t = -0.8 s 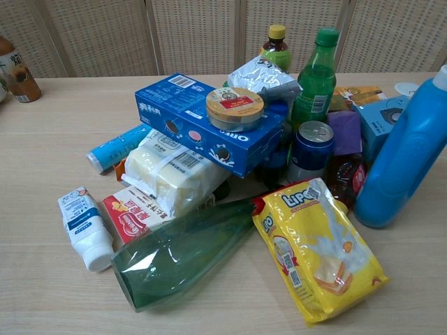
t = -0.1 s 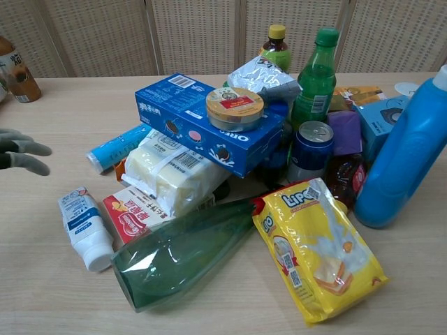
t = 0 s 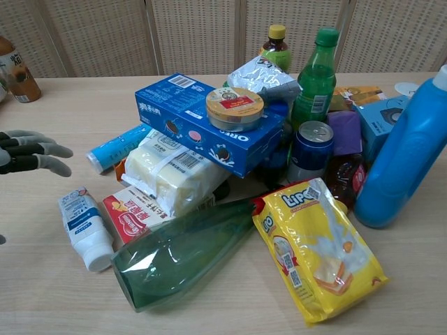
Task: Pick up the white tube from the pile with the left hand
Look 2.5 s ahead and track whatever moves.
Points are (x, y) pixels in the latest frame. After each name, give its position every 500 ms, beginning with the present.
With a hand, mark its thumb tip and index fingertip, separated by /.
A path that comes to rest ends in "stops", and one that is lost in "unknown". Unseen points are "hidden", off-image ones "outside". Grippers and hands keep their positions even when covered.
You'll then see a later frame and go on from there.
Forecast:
white tube with blue label: (86, 229) (86, 229) (86, 229) (81, 236) (67, 193) (43, 70)
left robot hand: (3, 239)/(69, 174) (34, 239)/(92, 179) (48, 242)/(103, 183) (56, 248)/(91, 207) (47, 205)/(68, 170) outside

